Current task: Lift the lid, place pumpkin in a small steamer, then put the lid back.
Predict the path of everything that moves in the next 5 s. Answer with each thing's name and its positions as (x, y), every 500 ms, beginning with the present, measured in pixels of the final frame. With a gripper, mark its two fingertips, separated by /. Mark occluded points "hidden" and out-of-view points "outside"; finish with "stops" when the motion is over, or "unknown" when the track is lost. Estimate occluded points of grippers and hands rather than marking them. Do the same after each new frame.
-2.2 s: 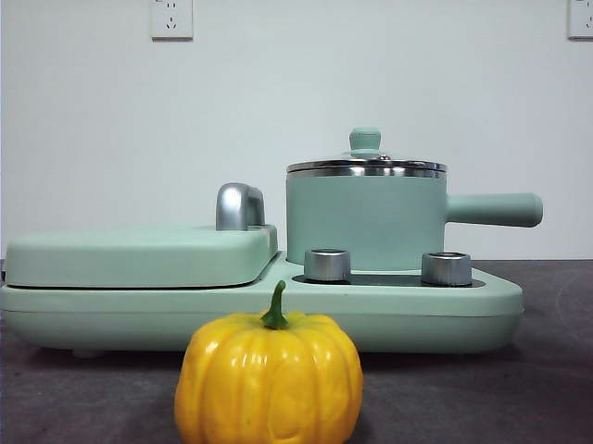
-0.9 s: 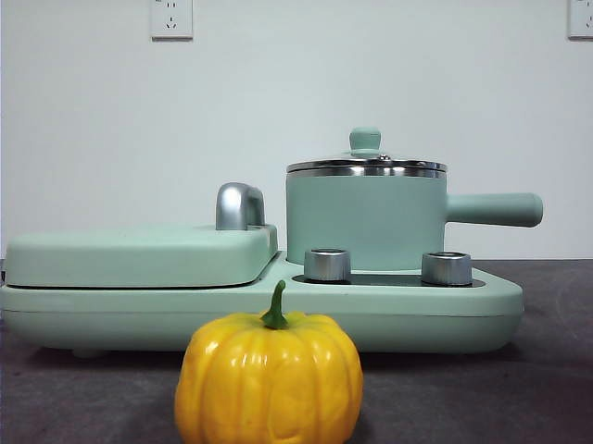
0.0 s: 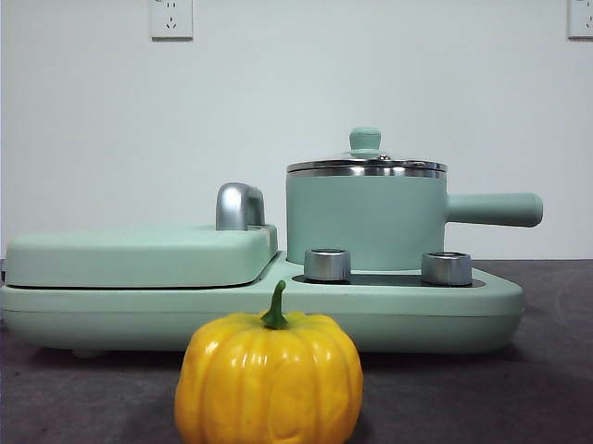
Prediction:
left gripper: outside outside outside (50, 42)/(53, 36) (104, 66)/(109, 60) (114, 68)/(126, 64) (131, 63)/(159, 59) (227, 71)/(255, 66) (293, 101)/(323, 94) (350, 127)/(382, 119) (357, 142)/(387, 135)
right gripper: outside outside outside (562, 61)/(567, 65) (507, 80)/(514, 84) (478, 82)/(498, 84) (471, 82)/(506, 83) (468, 76)/(503, 79) stops

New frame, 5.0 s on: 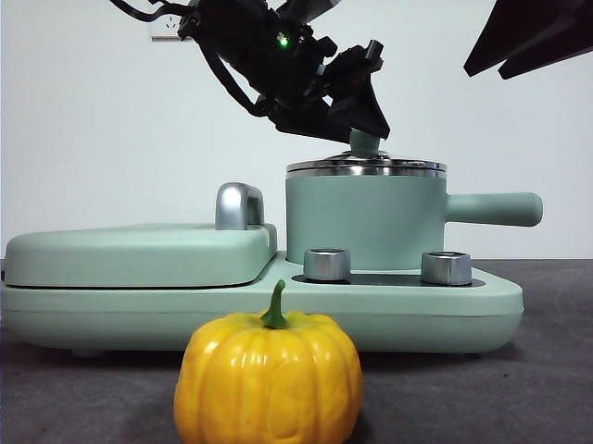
glass lid with green knob: (366, 156) (366, 156) (358, 145) (303, 104) (202, 78) (121, 52) (87, 46) (81, 46) (78, 47) (71, 55) (70, 64)
yellow pumpkin: (269, 379) (269, 379) (269, 379) (269, 379) (269, 379) (269, 379) (269, 379) (269, 379) (318, 322) (456, 110) (426, 61)
left gripper: (357, 142)/(387, 135) (362, 141)/(384, 137) (354, 129)/(375, 123) (303, 82)/(322, 75) (207, 56)/(224, 50) (132, 30)/(148, 24) (99, 23)/(115, 17) (94, 25)/(110, 18) (91, 27)/(107, 20) (84, 34)/(101, 28) (79, 41)/(96, 36)
right gripper: (466, 72)/(501, 76) (466, 72)/(501, 76) (466, 72)/(501, 76) (455, 68)/(489, 75) (396, 53)/(425, 73) (344, 145)/(365, 153) (306, 310)/(345, 284) (291, 420)/(339, 373) (337, 343)/(385, 300) (459, 98)/(537, 93) (411, 52)/(481, 66)

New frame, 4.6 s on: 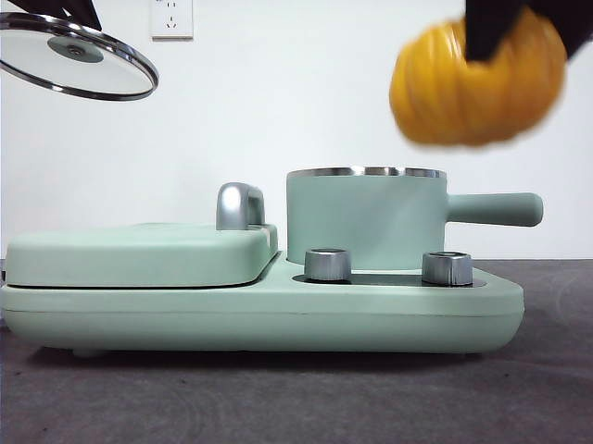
glass lid with green knob: (70, 56) (70, 65) (42, 77) (41, 74) (42, 73) (60, 72) (110, 70) (227, 86) (310, 128) (350, 147) (363, 153)
yellow pumpkin: (478, 76) (417, 58) (372, 151) hidden hidden hidden hidden hidden hidden hidden hidden
left gripper: (83, 35)/(100, 30) (78, 42)/(96, 37) (50, 53)/(69, 49) (50, 51)/(69, 45) (51, 49)/(70, 44) (68, 47)/(88, 41) (114, 44)/(134, 38) (223, 60)/(245, 53) (302, 106)/(325, 98) (342, 127)/(365, 120) (356, 134)/(379, 128)
right gripper: (478, 59)/(562, 61) (400, 50)/(468, 66) (358, 150)/(415, 156) (350, 221)/(397, 221) (333, 178)/(385, 179) (395, 103)/(442, 113) (472, 53)/(516, 71) (557, 66)/(588, 86) outside outside outside

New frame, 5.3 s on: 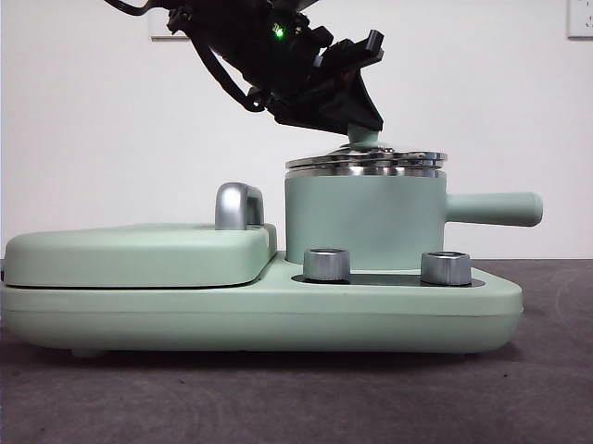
left gripper: (359, 134)/(381, 128) (359, 136)/(382, 130) (361, 141)/(383, 136) (341, 138)/(371, 129) (271, 108)/(307, 92) (157, 108)/(196, 87) (28, 103)/(74, 82) (23, 94)/(34, 86) (23, 92)/(31, 84) outside outside
right gripper: outside outside outside outside outside (561, 108)/(577, 128) (469, 140)/(518, 158) (467, 141)/(483, 148) (467, 141)/(477, 146) stops

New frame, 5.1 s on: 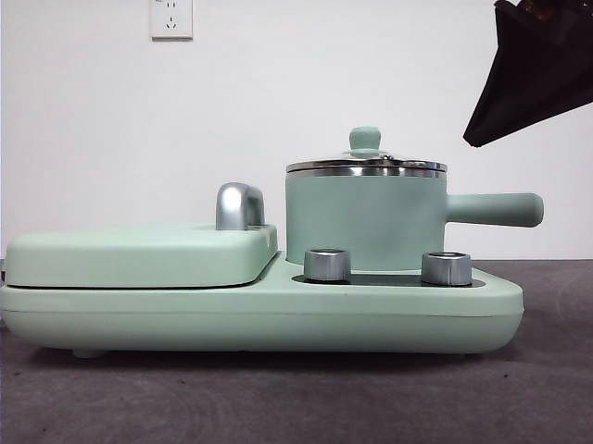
right gripper: (467, 141)/(477, 146) (467, 141)/(477, 146) (467, 141)/(477, 146) (467, 141)/(477, 146) (478, 130)/(488, 136) (522, 88)/(530, 93) outside outside outside outside outside

